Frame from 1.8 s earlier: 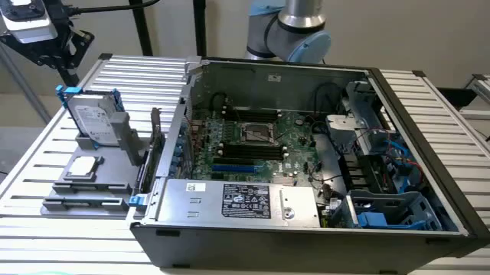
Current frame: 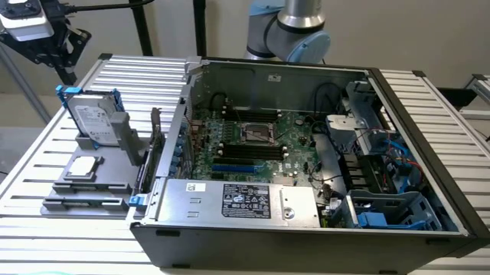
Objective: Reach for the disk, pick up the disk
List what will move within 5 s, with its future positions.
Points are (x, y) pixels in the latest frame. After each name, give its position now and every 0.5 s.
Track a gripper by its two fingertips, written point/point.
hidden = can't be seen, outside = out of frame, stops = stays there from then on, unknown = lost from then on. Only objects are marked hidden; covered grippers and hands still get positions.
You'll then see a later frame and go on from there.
black robot gripper: (69, 84)/(73, 82) (67, 81)/(71, 79) (65, 79)/(69, 76) (63, 76)/(67, 74) stops

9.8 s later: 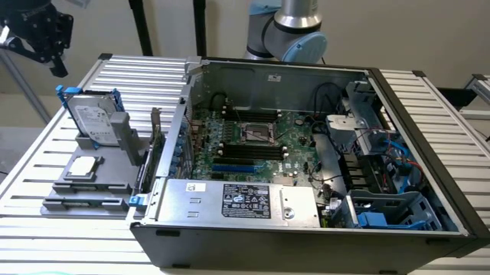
black robot gripper: (60, 76)/(64, 74) (60, 76)/(64, 74) (60, 76)/(64, 74) (60, 76)/(64, 74) (59, 78)/(65, 73) (57, 79)/(67, 71) (57, 83)/(70, 70) (59, 86)/(72, 73) (62, 90)/(75, 76) (65, 94)/(77, 80) (67, 98)/(78, 84)

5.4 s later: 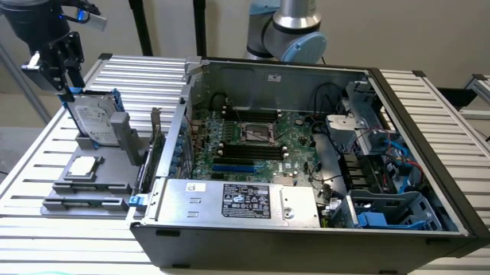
black robot gripper: (69, 102)/(80, 87) (71, 104)/(81, 90) (73, 107)/(83, 94) (74, 110)/(84, 96) (75, 111)/(85, 97) (75, 112)/(85, 98) (75, 113)/(85, 99) stops

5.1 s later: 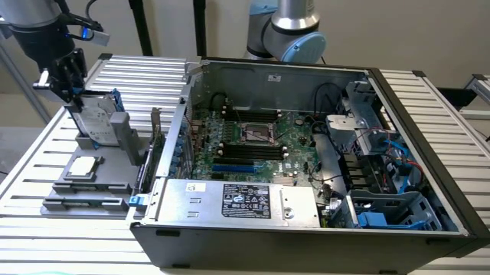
hard drive in blue caddy: (98, 118) (98, 118) (98, 118) (98, 118) (98, 118) (98, 118) (98, 117) (98, 117) (97, 116) (96, 112) (93, 104)
black robot gripper: (76, 112)/(83, 102) (76, 112)/(82, 104) (76, 112)/(82, 105) (76, 112)/(81, 106) (76, 113)/(81, 107) (76, 113)/(81, 107) (76, 113)/(80, 106) (75, 111)/(80, 105) (75, 110)/(79, 104) (73, 106)/(77, 100) (68, 98)/(73, 92)

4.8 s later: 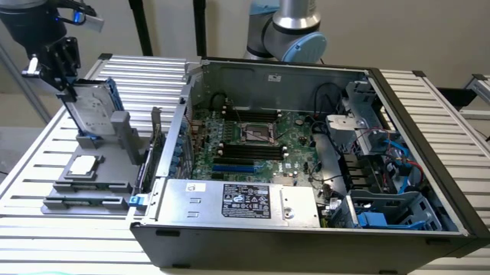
hard drive in blue caddy: (94, 108) (91, 99) (88, 90) (85, 80) (86, 70) (90, 60) (96, 50) (105, 40) (112, 33) (125, 29) (139, 26)
black robot gripper: (70, 102)/(75, 95) (66, 92)/(70, 86) (61, 82)/(66, 76) (56, 71)/(60, 65) (56, 60)/(60, 54) (60, 49)/(64, 43) (66, 37)/(70, 31) (73, 26)/(77, 20) (79, 15)/(83, 9) (92, 8)/(96, 3) (106, 5)/(110, 0)

